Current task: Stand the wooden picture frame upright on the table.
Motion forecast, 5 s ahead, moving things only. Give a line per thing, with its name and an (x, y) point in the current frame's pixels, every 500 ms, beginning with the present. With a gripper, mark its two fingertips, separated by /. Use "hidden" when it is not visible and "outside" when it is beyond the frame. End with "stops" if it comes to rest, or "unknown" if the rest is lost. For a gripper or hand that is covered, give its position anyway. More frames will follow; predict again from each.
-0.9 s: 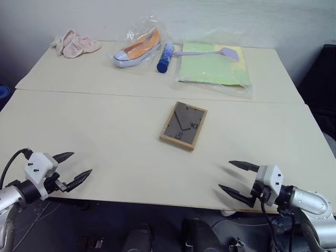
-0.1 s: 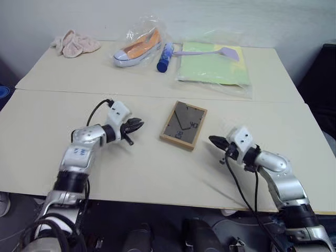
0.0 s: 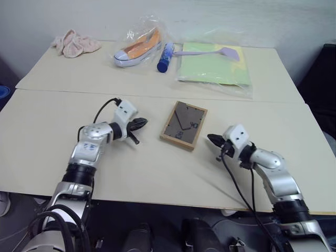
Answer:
wooden picture frame: (184, 126) (179, 132) (177, 136) (177, 136) (176, 133) (176, 129) (176, 126) (176, 124) (169, 125) (173, 134) (180, 122)
left gripper: (147, 120)/(148, 121) (157, 138)/(158, 140) (148, 152)/(150, 155) (157, 142)/(160, 142) (176, 144)/(180, 142) (174, 144)/(178, 144) (172, 145)/(176, 146) (169, 145)/(172, 146) (160, 145)/(163, 143) (155, 150)/(160, 148) (135, 134)/(141, 135)
right gripper: (207, 135)/(207, 136) (199, 138)/(199, 139) (200, 152)/(199, 153) (200, 148)/(199, 149) (194, 148)/(194, 150) (189, 139)/(186, 148) (184, 129)/(178, 146) (187, 122)/(179, 147) (202, 119)/(197, 138) (191, 145)/(191, 124) (191, 133)/(189, 127)

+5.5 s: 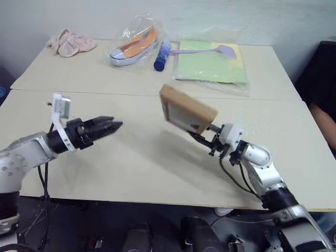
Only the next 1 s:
wooden picture frame: (187, 111) (190, 120) (190, 123)
left gripper: (114, 118)/(123, 123) (124, 132)/(132, 145) (122, 139)/(130, 156)
right gripper: (190, 120)/(186, 131) (191, 136)/(185, 142) (198, 140)/(191, 152)

